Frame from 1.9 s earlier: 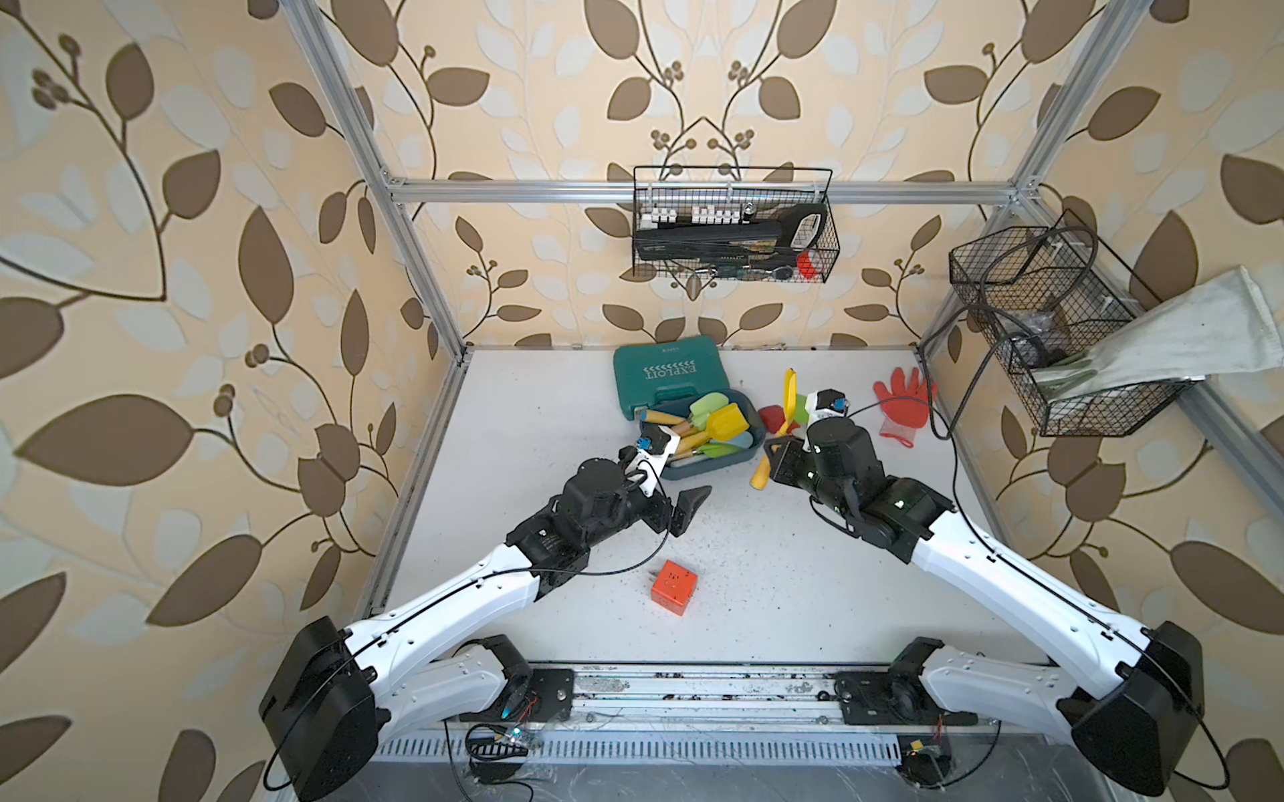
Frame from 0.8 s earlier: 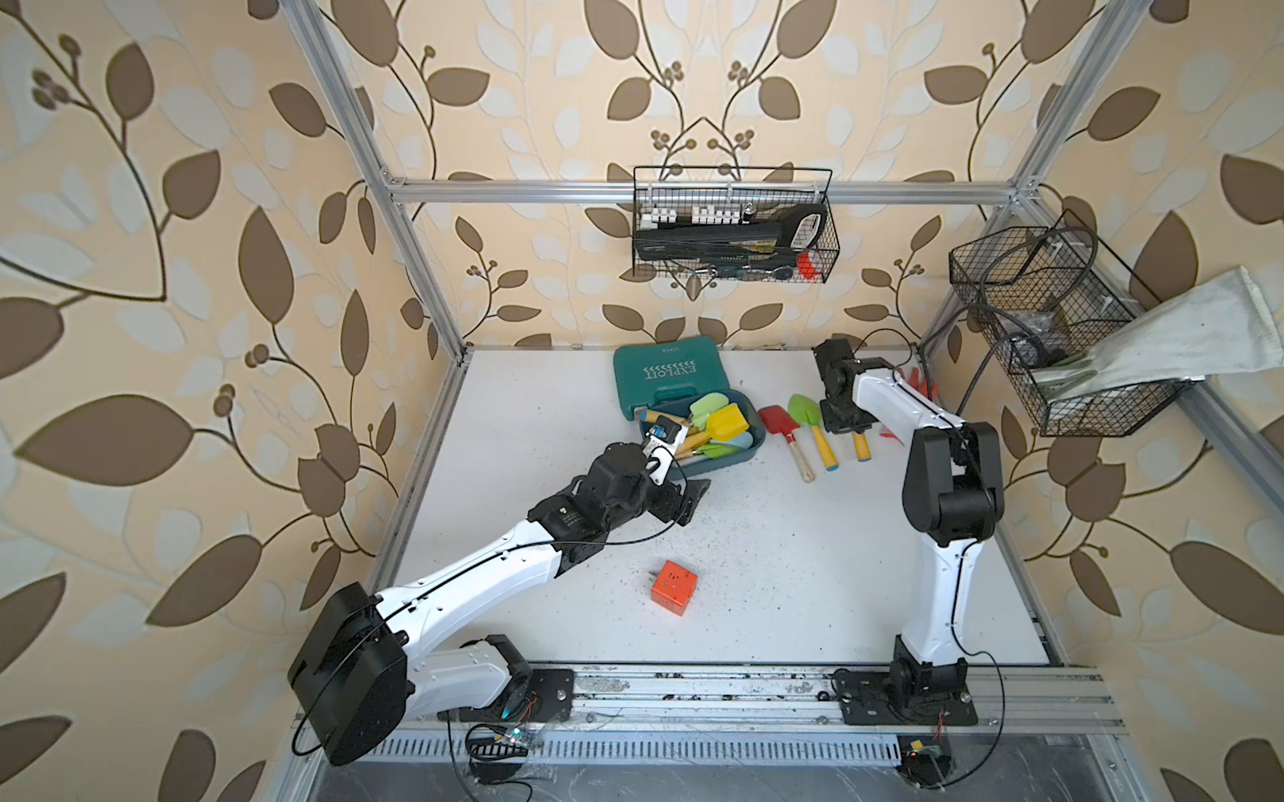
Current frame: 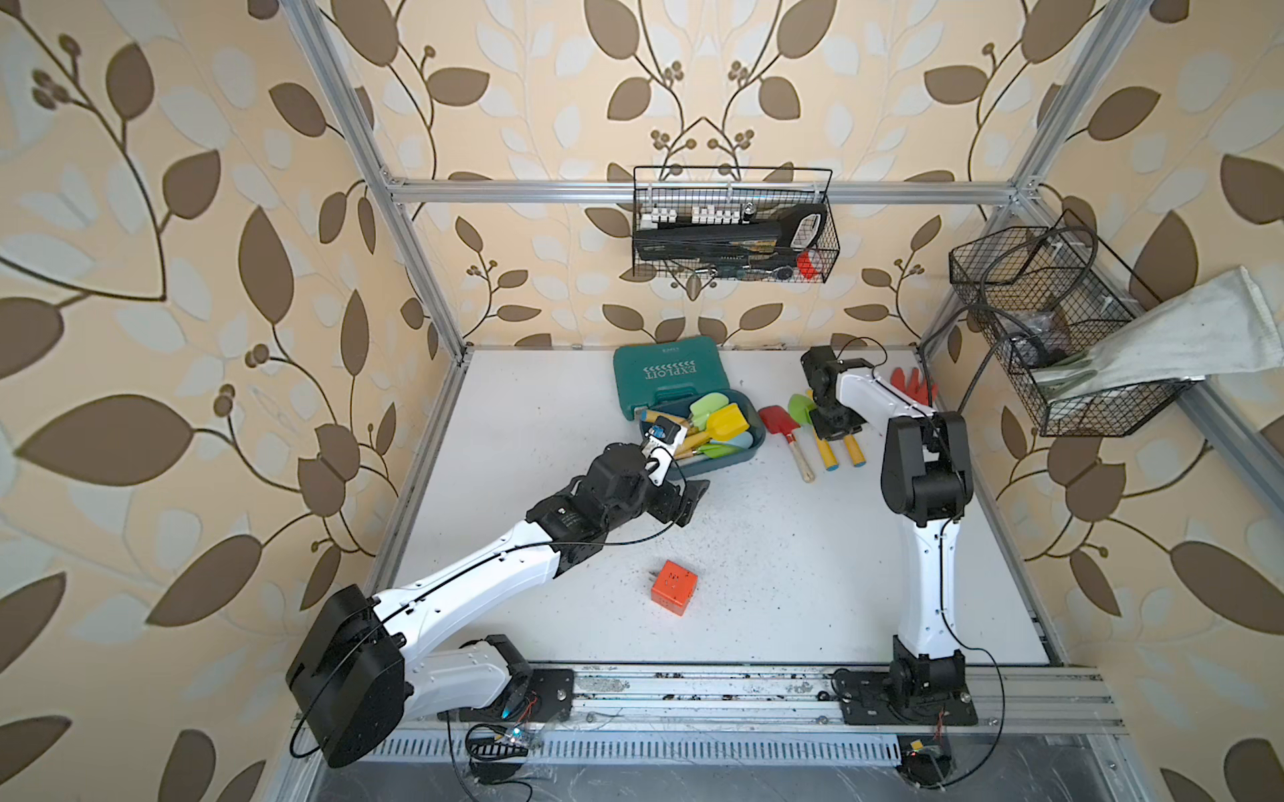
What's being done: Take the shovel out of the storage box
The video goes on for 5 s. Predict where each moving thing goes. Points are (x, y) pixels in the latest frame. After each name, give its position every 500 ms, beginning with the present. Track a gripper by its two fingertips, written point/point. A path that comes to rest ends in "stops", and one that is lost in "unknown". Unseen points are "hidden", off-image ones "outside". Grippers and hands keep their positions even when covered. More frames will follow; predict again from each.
left gripper: (710, 481)/(686, 521) (708, 483)/(684, 523) (704, 479)/(682, 521) (700, 468)/(679, 504) (695, 454)/(675, 485) (691, 441)/(671, 466) (697, 443)/(675, 463) (698, 443)/(680, 460) (698, 441)/(686, 455) (694, 441)/(688, 451) (696, 435)/(690, 445)
right gripper: (839, 433)/(851, 429) (831, 437)/(855, 431) (821, 421)/(843, 425) (807, 435)/(825, 446) (794, 448)/(810, 465) (780, 461)/(795, 485) stops

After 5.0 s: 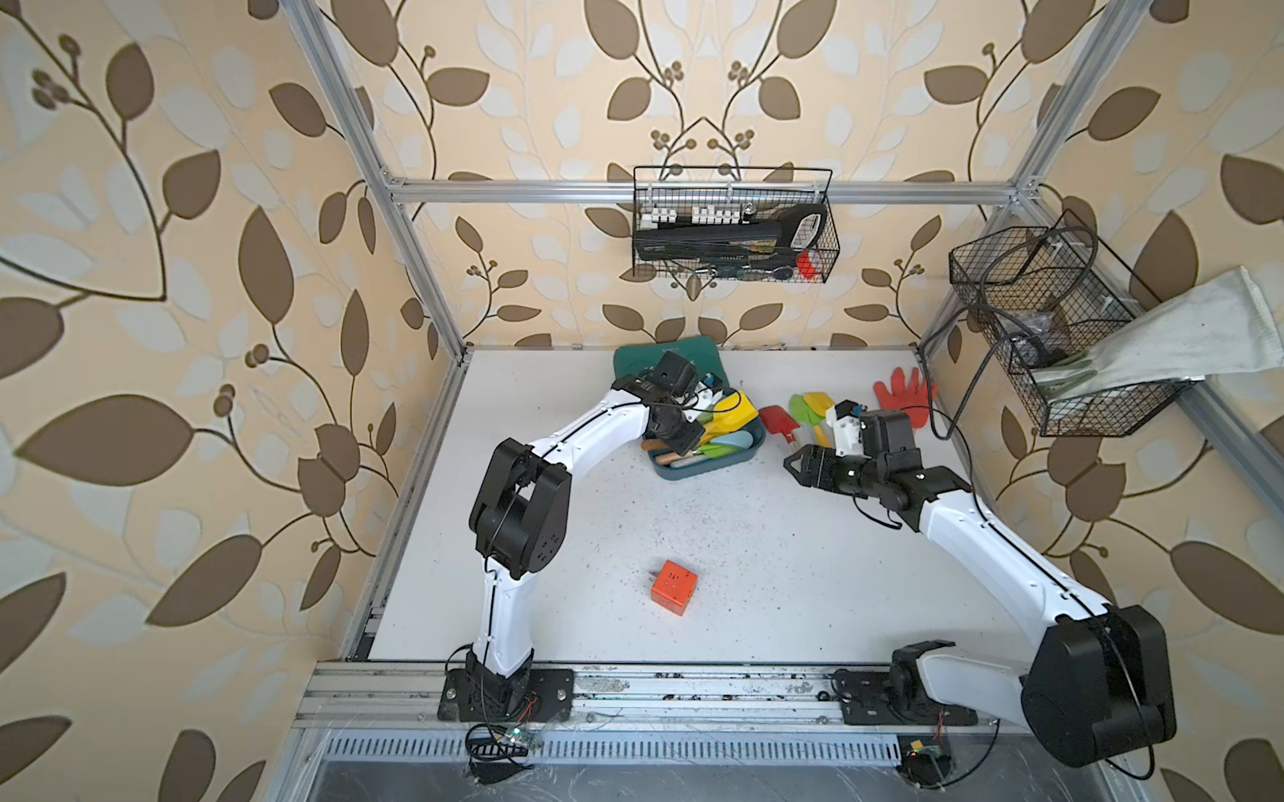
square yellow shovel with yellow grip: (720, 423) (722, 398) (725, 418) (720, 423) (730, 427) (744, 434) (747, 434) (748, 431) (809, 408) (859, 408) (868, 419)
left gripper: (696, 435)/(690, 445) (698, 430)/(694, 440) (699, 459)/(695, 469) (693, 468)/(689, 478) (702, 474)/(698, 483) (714, 482)/(710, 490) (717, 484)/(715, 495) (720, 487)/(721, 504) (722, 491)/(708, 514) (717, 489)/(699, 517) (716, 489)/(698, 517)
right gripper: (784, 459)/(800, 485) (784, 463)/(806, 491) (779, 462)/(806, 492) (768, 468)/(799, 500) (740, 482)/(772, 518) (725, 478)/(752, 514) (723, 469)/(741, 498) (731, 469)/(739, 485) (798, 441)/(803, 455) (845, 428)/(856, 432) (865, 431)/(877, 429)

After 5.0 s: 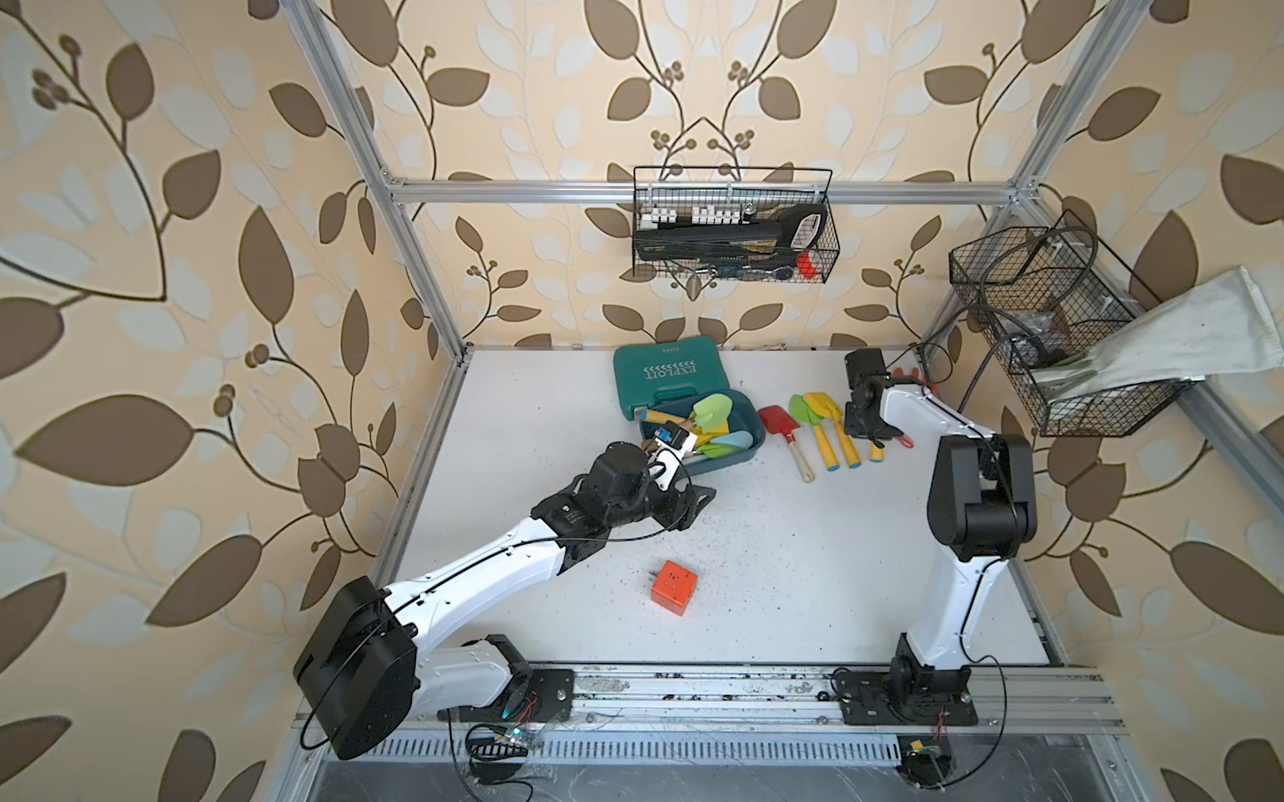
left gripper: (716, 489)/(698, 517) (716, 487)/(698, 515) (716, 487)/(698, 515) (716, 487)/(698, 515) (716, 487)/(698, 515) (716, 487)/(697, 515) (711, 484)/(691, 515) (702, 458)/(684, 483) (688, 439)/(668, 462) stops
right gripper: (865, 431)/(877, 429) (863, 431)/(875, 429) (861, 431)/(873, 429) (844, 432)/(859, 427) (838, 431)/(863, 426) (826, 406)/(847, 416) (793, 447)/(805, 470) (796, 452)/(808, 478) (803, 447)/(815, 473) stops

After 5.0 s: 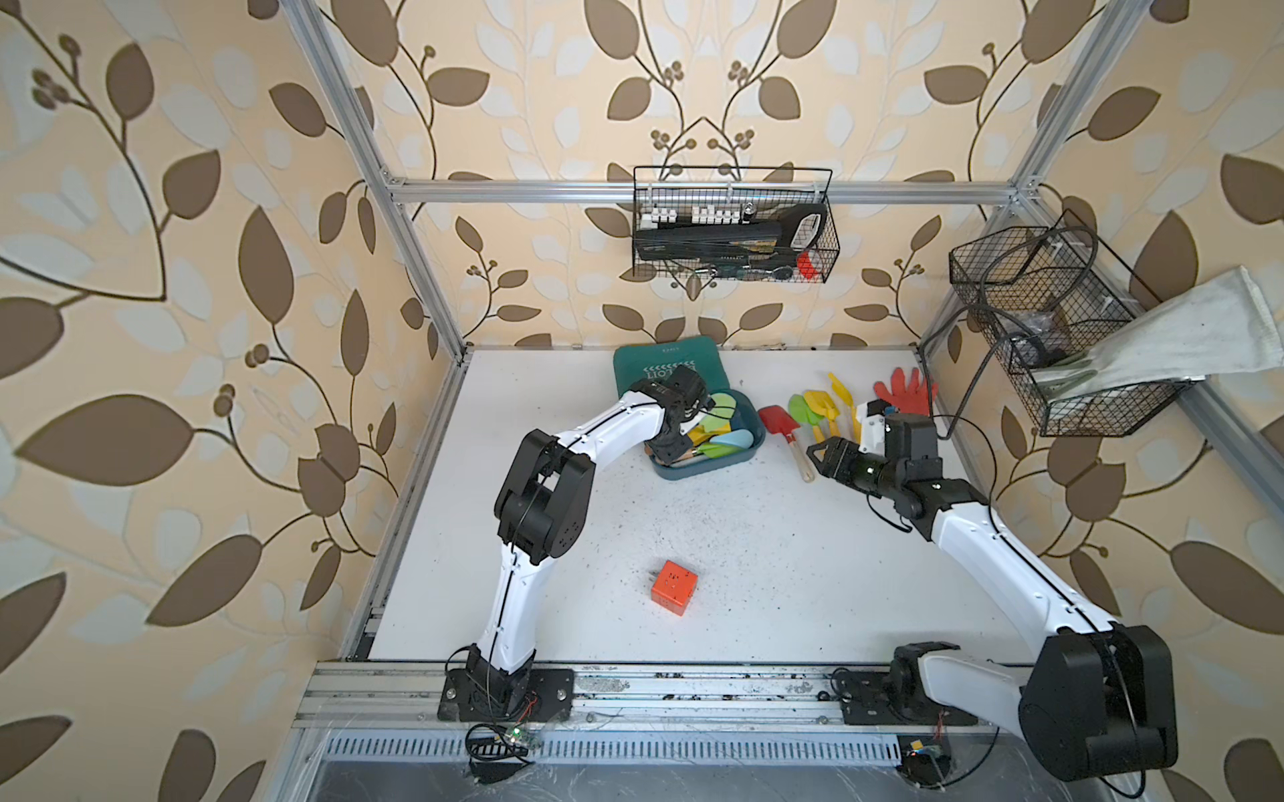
yellow shovel with wooden handle: (688, 435) (684, 435) (675, 437) (665, 439) (656, 441) (648, 446) (664, 435) (698, 434) (729, 440) (740, 443) (743, 447)
left gripper: (680, 441)/(672, 455) (674, 443)/(668, 455) (664, 448)/(658, 459) (654, 452)/(648, 463) (644, 457)/(638, 467) (641, 468)/(635, 480) (653, 470)/(647, 482) (683, 465)/(679, 477) (712, 471)/(708, 480) (722, 475)/(718, 483) (725, 474)/(721, 486)
right gripper: (806, 449)/(821, 473) (806, 449)/(823, 473) (807, 450)/(823, 473) (808, 450)/(824, 473) (809, 451)/(825, 473) (807, 451)/(825, 473) (804, 451)/(823, 475) (776, 464)/(802, 493) (747, 482)/(775, 515) (730, 481)/(756, 515) (729, 473)/(747, 499)

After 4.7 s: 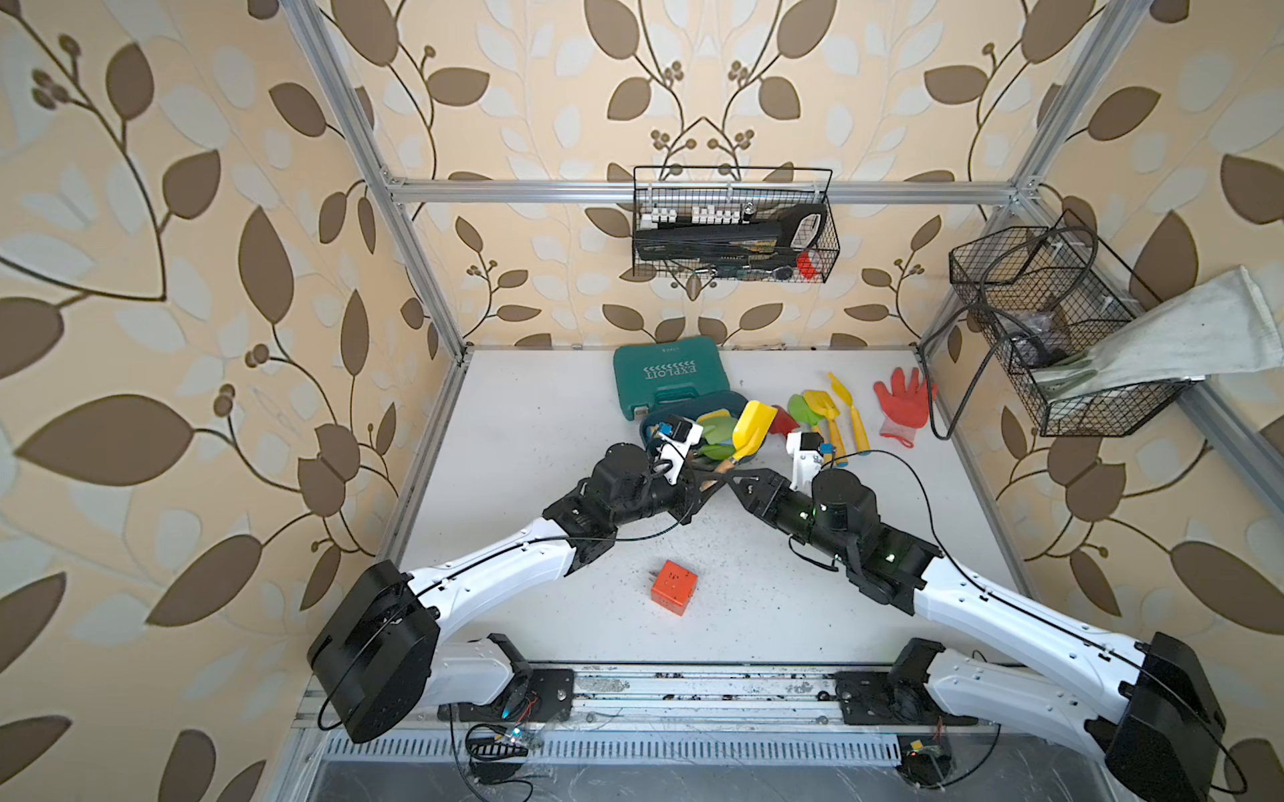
yellow shovel with wooden handle: (740, 443) (745, 449) (752, 458) (760, 469) (773, 496) (775, 510) stops
left gripper: (722, 475)/(718, 483) (727, 473)/(723, 488) (730, 476)/(722, 496) (728, 489)/(712, 509) (720, 491)/(702, 516) (720, 492)/(700, 518) (720, 493)/(700, 519) (718, 492)/(698, 519) (708, 482)/(688, 511) (699, 453)/(679, 478) (694, 427)/(674, 449)
right gripper: (726, 477)/(750, 509) (731, 471)/(744, 492) (738, 472)/(744, 486) (746, 485)/(752, 497) (764, 508)/(770, 517) (769, 518)/(775, 526) (774, 518)/(778, 527) (783, 501)/(781, 524) (788, 469)/(794, 493) (791, 451)/(804, 477) (799, 453)/(815, 478)

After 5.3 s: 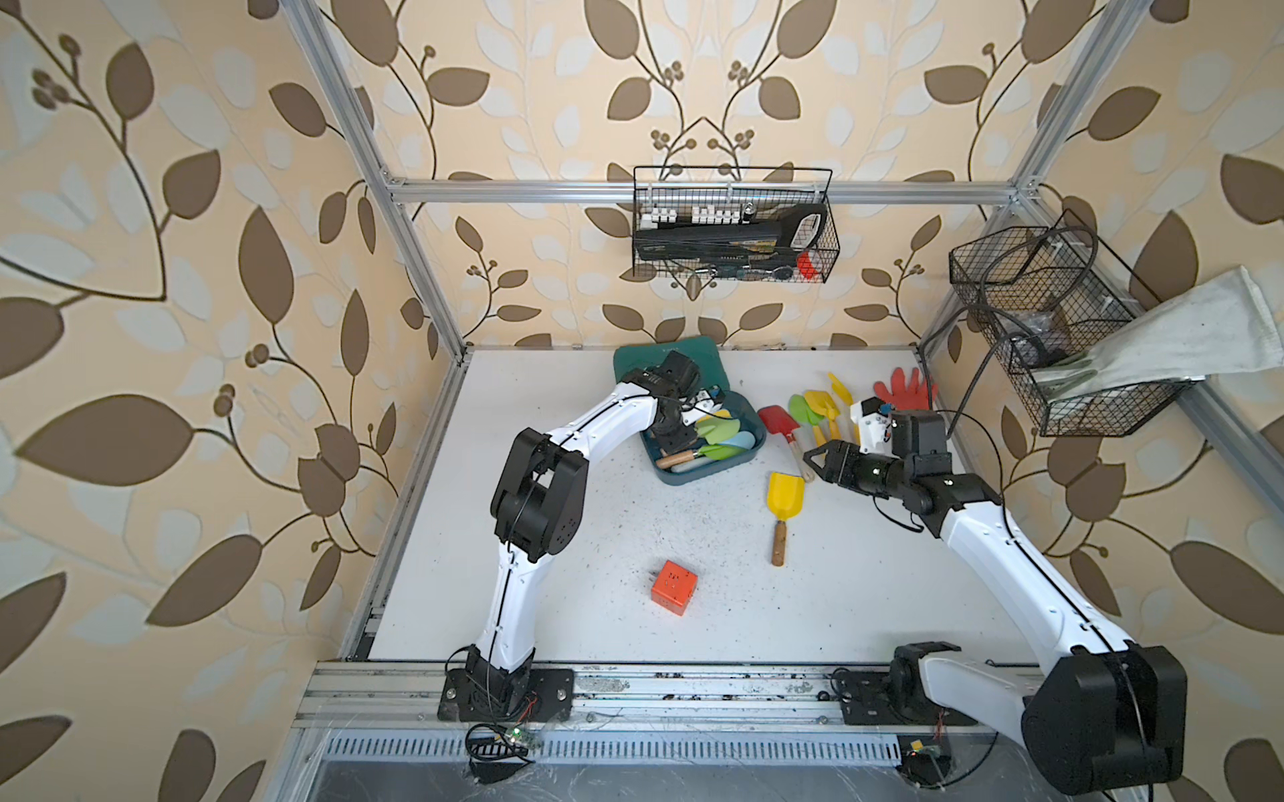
yellow scoop shovel: (696, 423) (696, 423) (698, 420) (701, 411) (707, 393) (701, 380) (723, 401) (748, 425) (767, 444) stops
left gripper: (694, 431)/(674, 451) (682, 424)/(666, 443) (677, 426)/(667, 439) (674, 421)/(667, 433) (670, 409)/(664, 421) (670, 413)/(664, 425) (697, 440)/(691, 452) (725, 470)/(719, 480) (748, 490)/(741, 501) (752, 495)/(744, 507) (756, 499)/(746, 515)
right gripper: (805, 453)/(823, 477) (805, 451)/(824, 476) (805, 451)/(825, 475) (805, 452)/(825, 475) (806, 453)/(827, 475) (806, 455)/(827, 477) (797, 464)/(820, 490) (787, 474)/(813, 503) (772, 481)/(797, 511) (761, 480)/(777, 501) (754, 479)/(762, 493)

